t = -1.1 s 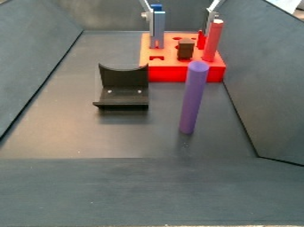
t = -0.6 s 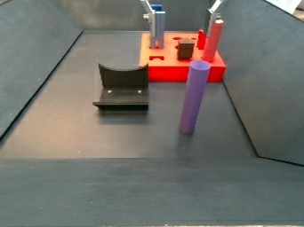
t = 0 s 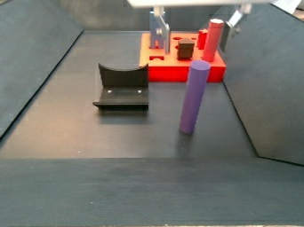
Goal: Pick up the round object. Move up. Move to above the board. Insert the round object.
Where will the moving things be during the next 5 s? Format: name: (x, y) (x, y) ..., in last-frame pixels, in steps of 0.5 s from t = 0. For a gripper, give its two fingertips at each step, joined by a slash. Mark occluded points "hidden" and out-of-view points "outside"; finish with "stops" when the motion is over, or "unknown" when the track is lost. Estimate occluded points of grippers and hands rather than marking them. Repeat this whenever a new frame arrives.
purple cylinder: (194, 97) (194, 97) (194, 97) (195, 96) (197, 96) (196, 88) (200, 67) (205, 43) (204, 25) (202, 7) (193, 4)
gripper: (171, 53)/(220, 51) (175, 75)/(223, 74) (176, 88)/(222, 87) (189, 89)/(209, 88) (190, 87)/(210, 87) (186, 83)/(207, 83) (191, 59)/(214, 59) (199, 25)/(224, 27) outside outside outside

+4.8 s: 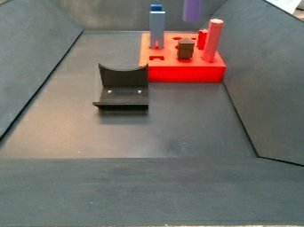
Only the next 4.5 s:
purple cylinder: (193, 4) hidden hidden (176, 3) (179, 7) (181, 19) (187, 22) (190, 22) (185, 25) (183, 31)
gripper: outside outside outside outside outside (176, 5)/(190, 5) (180, 9)/(194, 10) (184, 9)/(197, 10) (178, 13)/(191, 14) (178, 23)/(191, 23)

